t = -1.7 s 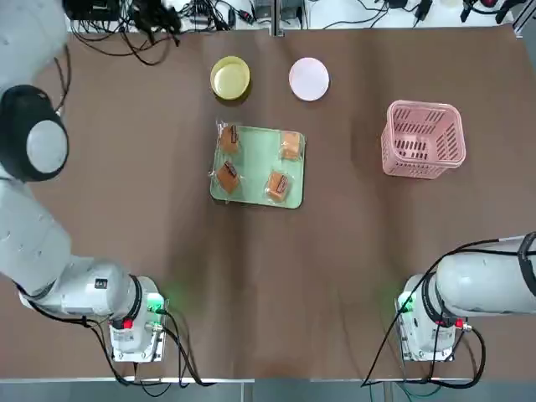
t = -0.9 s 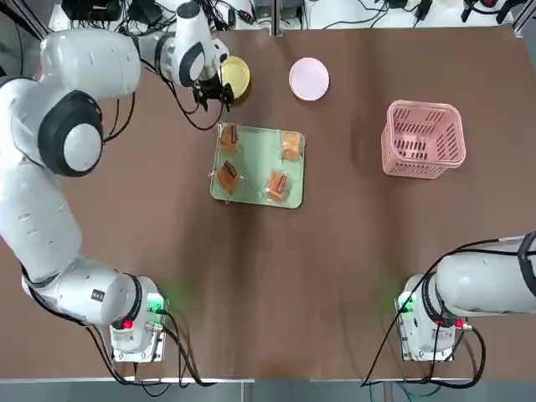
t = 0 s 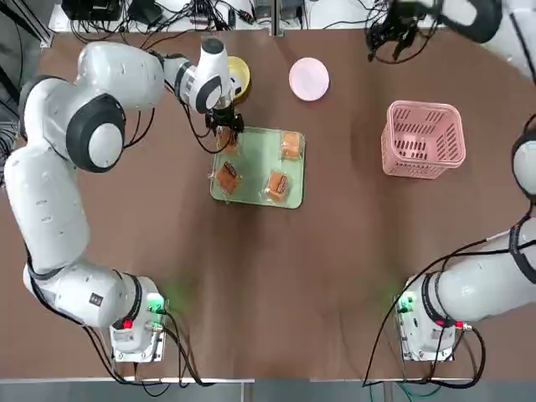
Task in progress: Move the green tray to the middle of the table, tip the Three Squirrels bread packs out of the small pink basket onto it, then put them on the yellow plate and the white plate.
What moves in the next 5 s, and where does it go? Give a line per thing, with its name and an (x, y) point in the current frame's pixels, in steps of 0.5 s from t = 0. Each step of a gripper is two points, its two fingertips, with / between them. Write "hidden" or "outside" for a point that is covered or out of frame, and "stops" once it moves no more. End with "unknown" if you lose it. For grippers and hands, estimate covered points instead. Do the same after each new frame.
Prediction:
wrapped brown bread pack: (227, 140) (226, 140) (226, 139) (228, 134) (229, 137) (228, 136) (224, 123) (214, 82) (220, 75) stops
wrapped orange bread pack: (291, 146) (291, 146) (291, 146) (291, 146) (291, 146) (291, 147) (290, 149) (289, 150) (289, 150) (289, 149) (300, 121)
left gripper: (214, 136)/(235, 138) (215, 136)/(234, 139) (216, 134)/(234, 137) (219, 125)/(239, 127) (220, 133)/(241, 137) (219, 132)/(239, 136) (216, 119)/(233, 122) (206, 77)/(224, 79) (212, 71)/(230, 72) (214, 73)/(233, 75) (214, 73)/(233, 76)
right gripper: (370, 59)/(394, 59) (335, 94)/(358, 96) (304, 121)/(326, 126) (292, 121)/(314, 127) (283, 135)/(304, 139) (281, 139)/(302, 143) (280, 142)/(301, 145) (280, 145)/(299, 148) (280, 145)/(299, 148) (280, 146)/(299, 149) (290, 117)/(310, 121)

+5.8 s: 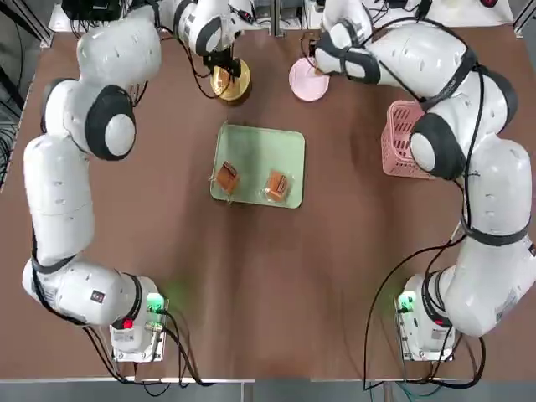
wrapped orange bread pack: (321, 64) hidden (308, 78) (309, 79) (309, 80) (309, 80) hidden hidden (309, 80) stops
wrapped brown bread pack: (227, 177) (227, 177) (226, 178) (225, 178) (225, 180) (226, 180) (227, 172) (228, 172) (229, 173) (227, 162) (226, 151)
left gripper: (212, 73)/(234, 78) (219, 117)/(240, 125) (221, 163)/(240, 171) (220, 173)/(238, 181) (219, 176)/(237, 186) (219, 176)/(237, 186) (220, 165)/(236, 173) (221, 165)/(237, 174) (222, 168)/(240, 178) (221, 157)/(238, 167) (219, 146)/(237, 156)
right gripper: (312, 60)/(331, 64) (305, 64)/(325, 67) (301, 72)/(320, 75) (299, 75)/(320, 78) (300, 69)/(323, 72) (300, 67)/(326, 70) (288, 110)/(313, 114) (278, 143)/(301, 148) (269, 173)/(290, 178) (269, 176)/(289, 181) (268, 179)/(288, 184)

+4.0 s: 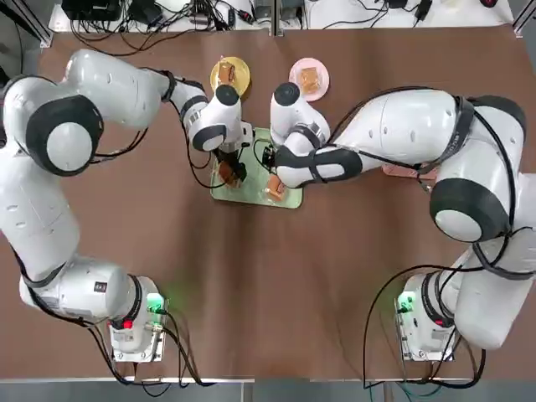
wrapped brown bread pack: (229, 173) (227, 162) (226, 151) (224, 140) (216, 87) (216, 59) (218, 51) (222, 60) (222, 67) stops
wrapped orange bread pack: (276, 187) (276, 187) (276, 188) (276, 188) (286, 145) (306, 87) (308, 72) stops
left gripper: (222, 168)/(240, 178) (221, 157)/(238, 167) (219, 146)/(237, 156) (218, 136)/(235, 145) (210, 81)/(228, 89) (209, 53)/(227, 58) (211, 46)/(229, 49) (213, 55)/(232, 58) (214, 62)/(233, 65) (214, 66)/(234, 69) (214, 66)/(235, 69)
right gripper: (269, 173)/(290, 178) (269, 176)/(289, 181) (268, 179)/(288, 184) (268, 182)/(287, 187) (277, 138)/(296, 143) (297, 79)/(316, 83) (299, 64)/(318, 68) stops

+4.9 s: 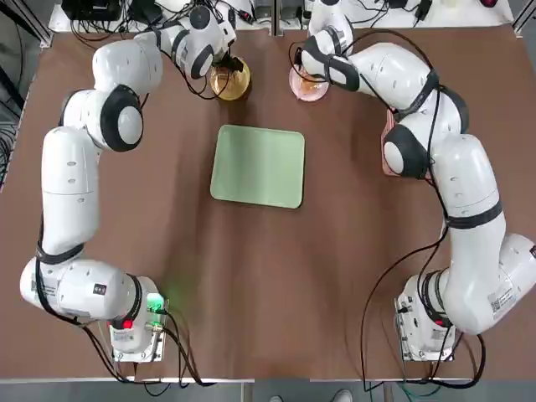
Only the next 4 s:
left gripper: (214, 67)/(235, 70) (213, 62)/(234, 64) (212, 57)/(233, 58) outside outside outside outside outside outside
right gripper: (301, 68)/(320, 71) (300, 66)/(320, 70) (300, 65)/(321, 68) (300, 65)/(322, 68) (301, 65)/(323, 68) (301, 65)/(324, 69) (307, 56)/(332, 59) (394, 8)/(419, 19) outside

